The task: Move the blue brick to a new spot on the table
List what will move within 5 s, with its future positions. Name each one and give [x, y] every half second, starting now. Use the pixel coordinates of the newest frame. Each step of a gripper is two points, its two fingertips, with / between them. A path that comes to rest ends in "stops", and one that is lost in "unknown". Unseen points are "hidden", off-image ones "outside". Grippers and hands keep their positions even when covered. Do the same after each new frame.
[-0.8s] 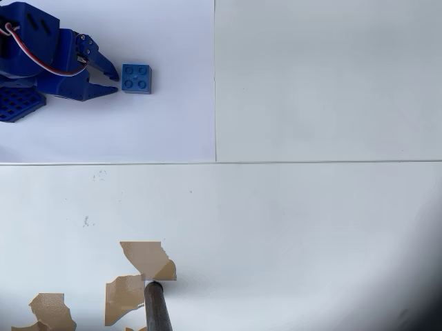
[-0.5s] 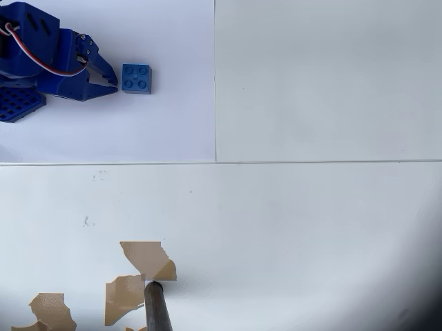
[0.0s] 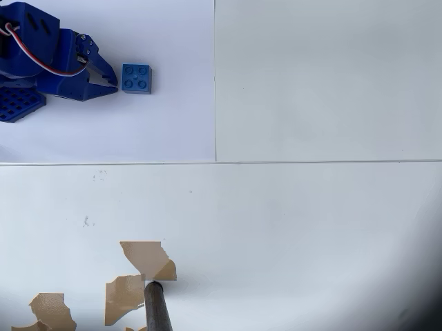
blue brick: [137, 79] [137, 79] [137, 79] [137, 79] [137, 79] [133, 81] hidden hidden hidden hidden [257, 60]
gripper: [117, 88]/[117, 88] [117, 88]/[117, 88] [117, 90]/[117, 90] [111, 75]/[117, 53] [137, 96]/[145, 55] [141, 97]/[144, 79] [171, 93]/[176, 75] [237, 73]/[242, 54] [258, 73]/[264, 54] [234, 65]/[245, 32] [107, 67]/[107, 66]

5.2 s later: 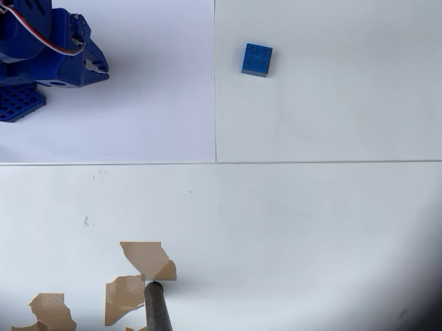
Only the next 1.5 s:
gripper: [109, 74]/[109, 73] [116, 85]/[116, 84] [116, 85]/[116, 85] [118, 83]/[119, 79]

